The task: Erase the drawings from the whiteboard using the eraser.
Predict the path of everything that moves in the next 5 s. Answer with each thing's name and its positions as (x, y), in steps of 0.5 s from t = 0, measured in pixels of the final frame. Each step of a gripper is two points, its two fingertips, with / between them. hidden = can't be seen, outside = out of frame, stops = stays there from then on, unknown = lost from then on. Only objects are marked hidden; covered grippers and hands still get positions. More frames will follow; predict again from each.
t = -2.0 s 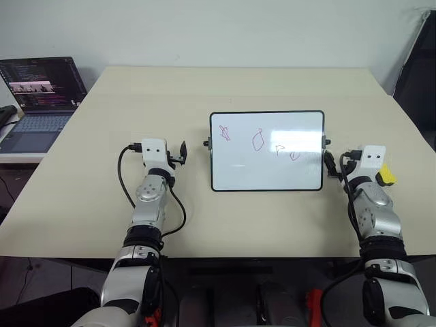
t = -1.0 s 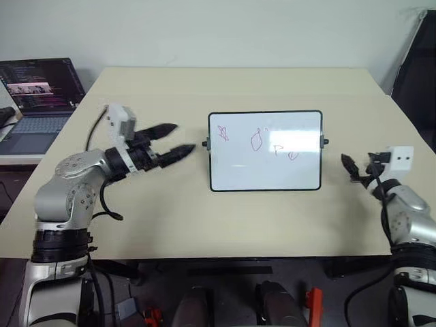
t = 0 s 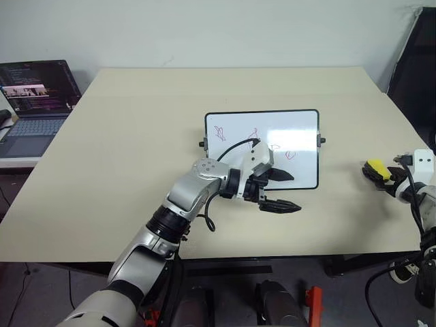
yellow eraser: (378, 170) (377, 168) (379, 140) (247, 110) (228, 124) (214, 159) (228, 128) (238, 135) (311, 150) (351, 151) (354, 148)
left gripper: (302, 208)/(294, 178) (298, 211)/(291, 182) (268, 195)/(258, 168) (204, 178)/(187, 158) (202, 181)/(183, 162) (199, 182)/(180, 163) (202, 178)/(184, 159) (204, 174)/(186, 153) (200, 164)/(183, 141) (206, 169)/(192, 144) (206, 170)/(193, 144)
right gripper: (362, 168)/(383, 166) (362, 160)/(379, 164) (364, 134)/(381, 138) (234, 110)/(253, 105) (217, 125)/(234, 119) (206, 163)/(218, 153) (218, 131)/(234, 124) (226, 139)/(243, 131) (294, 153)/(314, 144) (331, 154)/(354, 146) (334, 151)/(357, 143)

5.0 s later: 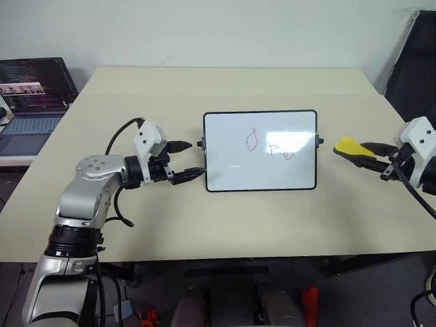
yellow eraser: (354, 148) (346, 140) (317, 128) (269, 118) (241, 163) (265, 155) (320, 151) (357, 153) (347, 140) (296, 132) (272, 144)
right gripper: (334, 151)/(357, 143) (327, 142)/(350, 136) (300, 129)/(321, 124) (258, 119)/(275, 114) (231, 167)/(245, 158) (250, 159)/(269, 150) (302, 153)/(324, 146) (337, 155)/(360, 148) (328, 143)/(351, 135) (282, 132)/(301, 127) (262, 146)/(278, 139)

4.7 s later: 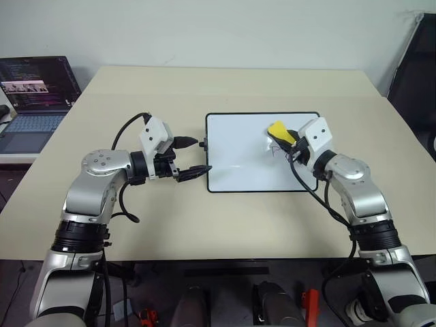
yellow eraser: (281, 134) (266, 150) (263, 151) (271, 142) (296, 144) (338, 158) (369, 164) (367, 159) (366, 154) (355, 138) (317, 145)
left gripper: (213, 166)/(199, 141) (213, 167)/(200, 142) (214, 167)/(201, 142) (216, 165)/(203, 140) (217, 164)/(202, 139) (213, 164)/(200, 139) (207, 166)/(194, 140) (208, 162)/(195, 136) (210, 159)/(197, 132) stops
right gripper: (268, 134)/(287, 129) (258, 153)/(272, 145) (255, 154)/(269, 146) (261, 144)/(277, 138) (283, 145)/(302, 140) (320, 160)/(343, 152) (348, 166)/(373, 159) (347, 161)/(371, 154) (345, 156)/(370, 149) (334, 140)/(359, 133) (303, 145)/(322, 140)

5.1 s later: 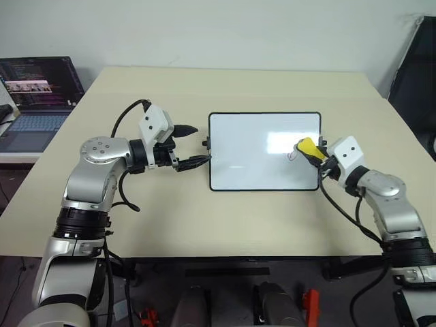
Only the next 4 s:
yellow eraser: (311, 150) (280, 182) (270, 182) (260, 182) (294, 152) (369, 153) hidden hidden hidden
left gripper: (212, 157)/(199, 130) (213, 157)/(199, 130) (214, 157)/(201, 130) (216, 157)/(202, 131) (219, 157)/(205, 131) (258, 176)/(248, 146) (241, 159)/(226, 134) (208, 131)/(184, 114) (194, 128)/(163, 121)
right gripper: (298, 150)/(315, 145) (272, 186)/(284, 177) (262, 186)/(275, 177) (253, 187)/(265, 177) (285, 154)/(301, 147) (357, 150)/(377, 152) (361, 149)/(386, 150) (346, 147)/(376, 144) (334, 151)/(365, 148)

